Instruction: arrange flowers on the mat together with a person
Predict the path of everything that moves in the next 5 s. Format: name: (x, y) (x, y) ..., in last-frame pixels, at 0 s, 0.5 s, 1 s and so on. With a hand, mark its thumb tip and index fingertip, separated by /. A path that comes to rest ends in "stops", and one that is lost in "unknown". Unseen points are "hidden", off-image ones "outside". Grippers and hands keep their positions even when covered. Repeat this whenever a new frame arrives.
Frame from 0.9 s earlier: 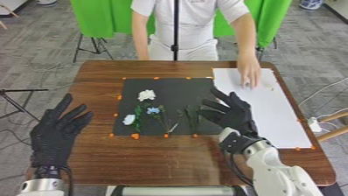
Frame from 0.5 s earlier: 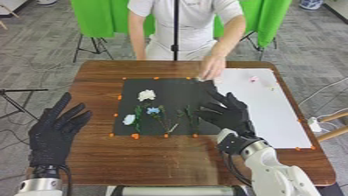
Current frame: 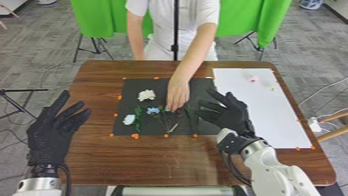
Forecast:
left robot hand: (78, 126)/(90, 111) (80, 127)/(92, 112) (81, 127)/(93, 112) (82, 127)/(94, 111) (83, 127)/(96, 111) (84, 125)/(97, 109) (84, 124)/(97, 107) stops
right robot hand: (210, 122)/(196, 113) (210, 122)/(196, 113) (217, 121)/(204, 113) (235, 118)/(227, 103) (261, 101)/(254, 89) (266, 96)/(261, 86) (265, 93)/(263, 86) (264, 91)/(265, 86) (243, 89)/(238, 82) (206, 101)/(203, 96) (196, 107)/(193, 102)
human hand on the right: (168, 107)/(172, 111) (186, 61)/(189, 68) (202, 55)/(202, 61) (206, 52)/(205, 59) stops

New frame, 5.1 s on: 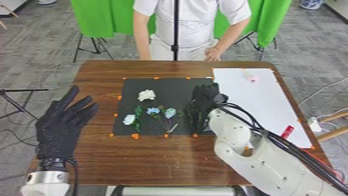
pink flower: (254, 79) (254, 79) (254, 79) (254, 79) (254, 79) hidden (254, 79) (254, 79) (234, 93) (203, 116) (203, 118)
left robot hand: (84, 121)/(98, 105) (85, 122)/(98, 106) (85, 122)/(98, 106) (85, 122)/(99, 106) (86, 123)/(99, 106) (86, 124)/(99, 108) (84, 124)/(96, 108) (91, 128)/(104, 113) (93, 128)/(105, 113) stops
right robot hand: (195, 108)/(192, 103) (193, 108)/(190, 102) (190, 108)/(184, 99) (191, 104)/(185, 97) (196, 100)/(188, 93) (202, 89)/(192, 79) (205, 119)/(192, 112) (206, 130)/(191, 123) (210, 127)/(196, 119) (214, 122)/(201, 112) (215, 123)/(201, 112)
human hand on the right: (206, 52)/(205, 59) (206, 52)/(205, 59) (206, 52)/(205, 59) (206, 52)/(205, 59) (206, 52)/(205, 59) (207, 51)/(208, 57) (212, 47)/(213, 54) (243, 72)/(249, 77) (231, 92)/(236, 95) (205, 93)/(208, 99) (208, 70)/(212, 77)

